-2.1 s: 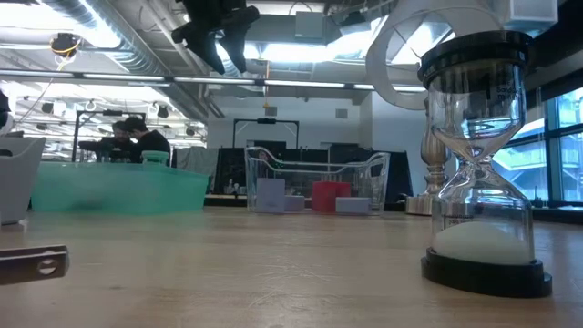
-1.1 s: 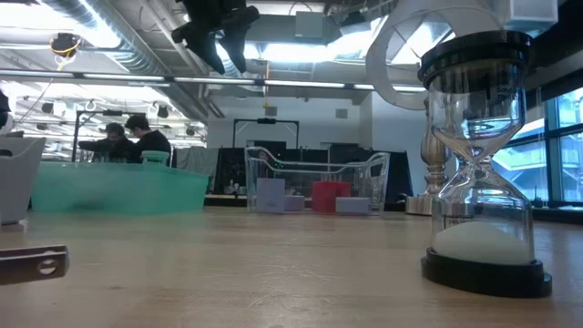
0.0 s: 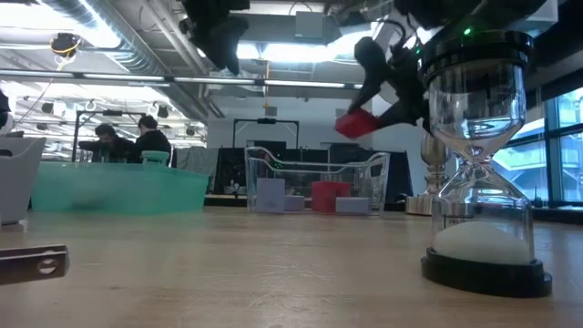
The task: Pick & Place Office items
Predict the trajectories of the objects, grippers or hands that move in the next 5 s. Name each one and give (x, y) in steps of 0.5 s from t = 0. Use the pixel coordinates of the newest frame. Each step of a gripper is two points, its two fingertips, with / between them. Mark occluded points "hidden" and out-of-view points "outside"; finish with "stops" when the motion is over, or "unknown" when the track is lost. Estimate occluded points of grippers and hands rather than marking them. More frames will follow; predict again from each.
red box: (356, 123) (355, 142) (354, 161) (353, 178) (353, 183) (353, 190) stops
robot's left gripper: (224, 70)/(237, 74) (217, 74)/(230, 81) (215, 78)/(228, 84) (216, 79)/(229, 84) (216, 79)/(230, 84) (217, 81)/(231, 84) (235, 79)/(248, 70) (274, 30)/(270, 1) (193, 35)/outside outside (53, 117)/outside
robot's right gripper: (349, 113)/(365, 128) (337, 138)/(354, 145) (336, 149)/(353, 154) (344, 172)/(362, 174) (341, 173)/(363, 175) (340, 129)/(360, 135) (386, 72)/(397, 83) (463, 67)/(461, 73) (482, 56)/(470, 63) (451, 53)/(441, 58) (444, 55)/(435, 60)

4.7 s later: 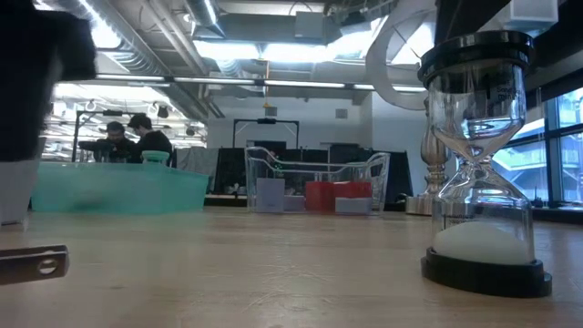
pink and metal stapler: (29, 265) (29, 265) (20, 273) (21, 273) (108, 193) (248, 64) (278, 89) (281, 124) (277, 162) (285, 187) (300, 204)
robot's left gripper: (11, 144)/outside outside (14, 198)/outside outside (133, 191)/(104, 178) (240, 69)/(256, 71) (260, 87)/(269, 88) (295, 142)/(304, 142) (274, 176)/(283, 177) (275, 178)/(286, 180) (298, 155)/(312, 152)
robot's right gripper: (445, 54)/(435, 58) (445, 55)/(435, 60) (443, 55)/(434, 59) (444, 55)/(434, 59) (444, 55)/(434, 59) (441, 54)/(432, 59) (431, 53)/(428, 57) (416, 62)/(421, 64) (406, 68)/(414, 70) (401, 67)/(410, 70) (398, 65)/(408, 69)

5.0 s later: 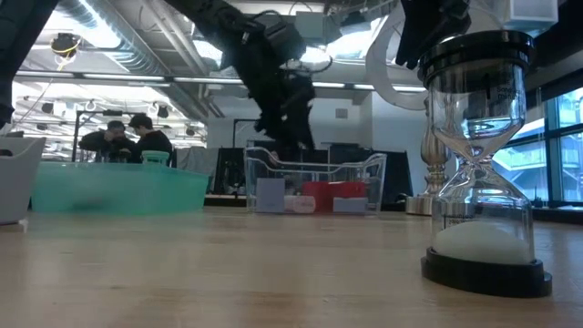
robot's left gripper: (298, 155)/(312, 152) (310, 147)/(316, 135) (295, 102)/(295, 80) (334, 43)/outside (245, 87)/(246, 55) (166, 109)/(157, 85) (149, 117)/(138, 96) (155, 117)/(150, 99) (170, 121)/(178, 107) (180, 123)/(188, 111) (186, 122)/(194, 113)
robot's right gripper: (398, 65)/(408, 69) (402, 66)/(410, 71) (412, 51)/(406, 60) (455, 13)/(433, 31) outside/(419, 18) outside outside outside outside/(442, 19) (542, 19)/(420, 80) (518, 59)/(408, 106)

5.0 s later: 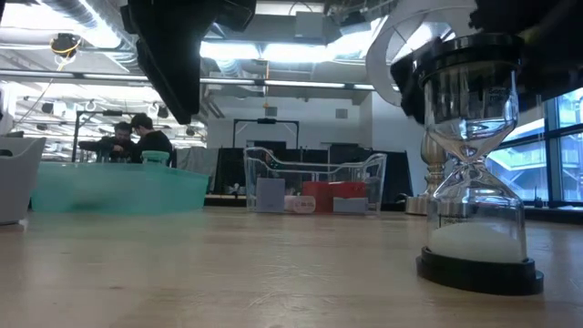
hourglass with black caps: (474, 165) (471, 166) (429, 125) hidden hidden hidden hidden hidden hidden hidden hidden
robot's left gripper: (186, 122)/(194, 113) (188, 122)/(192, 113) (203, 119)/(214, 114) (259, 13)/(268, 12) outside outside outside outside outside outside outside
robot's right gripper: (518, 59)/(408, 106) (488, 41)/(398, 94) (424, 44)/(386, 87) outside/(369, 2) outside outside outside outside outside outside outside

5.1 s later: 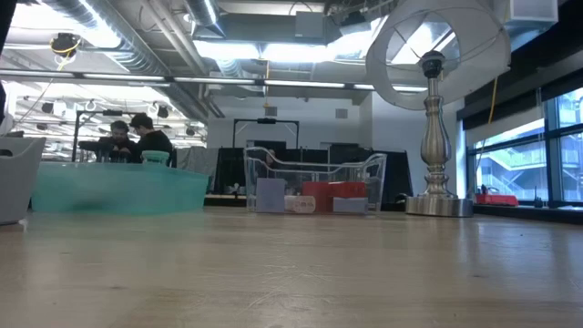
hourglass with black caps: hidden hidden hidden hidden (237, 46) (193, 116) (177, 151) (172, 169) (171, 182) stops
robot's left gripper: outside outside outside outside (228, 39)/(233, 24) (193, 106)/(197, 103) (173, 141)/(178, 141) (172, 156)/(175, 156) (172, 167)/(175, 167) (171, 168)/(175, 168) (184, 151)/(189, 151)

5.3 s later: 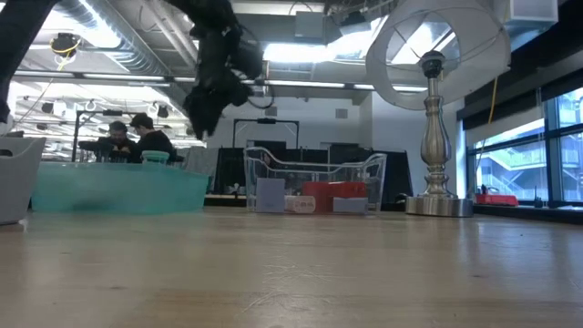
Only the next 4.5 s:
small green and white item: hidden hidden hidden hidden hidden hidden (561, 153) (483, 121) (352, 67) (329, 131)
robot's left gripper: (196, 140)/(206, 137) (225, 128)/(236, 123) (256, 109)/(281, 96) (263, 92)/(293, 73) (264, 95)/(293, 75) (267, 96)/(290, 77) (257, 105)/(281, 93) (242, 100)/(260, 98) (225, 65)/(240, 66) (215, 58)/(228, 61)
robot's right gripper: outside outside/(447, 23) outside/(511, 27) outside outside outside outside (447, 117)/(441, 114) (337, 66)/(345, 74) (315, 128)/(326, 135)

